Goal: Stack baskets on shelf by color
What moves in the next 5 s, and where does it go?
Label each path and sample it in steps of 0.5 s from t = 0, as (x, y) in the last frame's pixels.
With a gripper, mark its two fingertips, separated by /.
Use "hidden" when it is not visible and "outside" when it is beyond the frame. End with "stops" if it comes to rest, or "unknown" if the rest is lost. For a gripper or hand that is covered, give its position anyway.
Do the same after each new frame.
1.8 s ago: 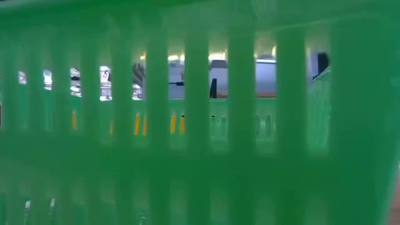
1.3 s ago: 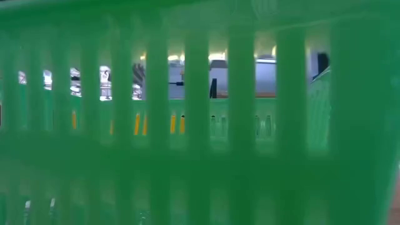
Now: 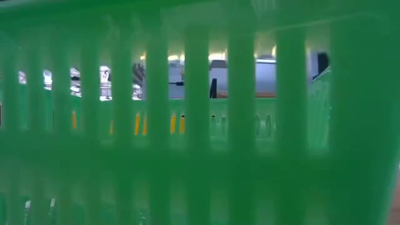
left gripper: outside outside outside outside outside (103, 77)/(120, 77) (105, 90)/(122, 89) (107, 102)/(123, 101) (111, 109)/(125, 108) (116, 112)/(126, 111) (120, 100)/(124, 100)

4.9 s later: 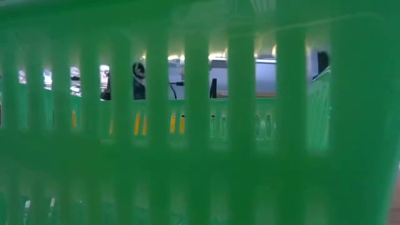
green plastic basket: hidden (136, 69) (174, 47) (213, 49) (224, 65) (230, 72) (232, 71) (231, 72) (232, 75) stops
left gripper: (121, 109)/(125, 109) (118, 67)/(122, 67) (159, 44)/(162, 44) (198, 47)/(202, 47) (212, 72)/(215, 71) (218, 79)/(221, 78) (224, 78)/(227, 78) (221, 82)/(223, 81) stops

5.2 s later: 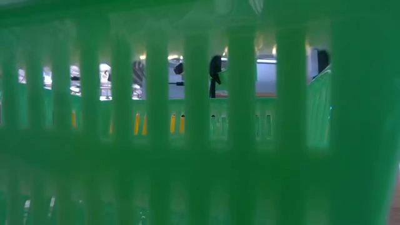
green plastic basket: (232, 76) (233, 76) (234, 76) (237, 77) (238, 78) stops
left gripper: (219, 84)/(221, 83) (220, 84)/(222, 82) (221, 83)/(224, 82) (222, 83)/(228, 80) (221, 82)/(231, 77) (221, 81)/(231, 76) (220, 73)/(231, 69) outside outside outside outside

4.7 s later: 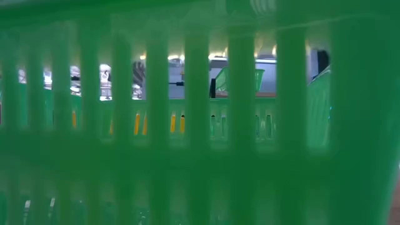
yellow plastic basket: hidden hidden hidden hidden hidden (315, 67) (300, 43) (288, 63) (284, 79) (282, 81) (281, 81)
right gripper: outside outside (305, 69)/(316, 77) (304, 78)/(313, 82) (304, 85)/(308, 86) (311, 55)/(314, 56) (299, 31)/(303, 32) (292, 50)/(296, 51) (300, 70)/(304, 71) (297, 69)/(304, 70) outside

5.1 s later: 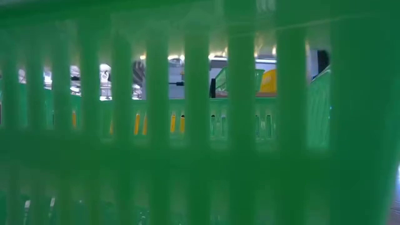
left gripper: outside outside (156, 83)/(168, 83) (153, 101)/(168, 101) (154, 97)/(168, 97) (150, 106)/(165, 105) (147, 114)/(162, 114) (145, 117)/(159, 117) (146, 119)/(158, 119) (148, 118)/(159, 118) (155, 116)/(164, 116)

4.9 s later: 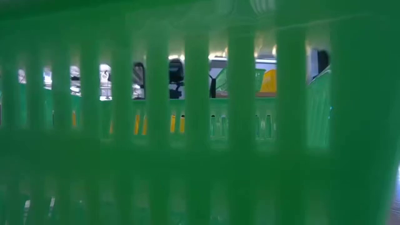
left gripper: (155, 117)/(164, 117) (157, 112)/(166, 112) (151, 98)/(160, 98) (153, 79)/(162, 79) outside outside outside outside outside outside outside

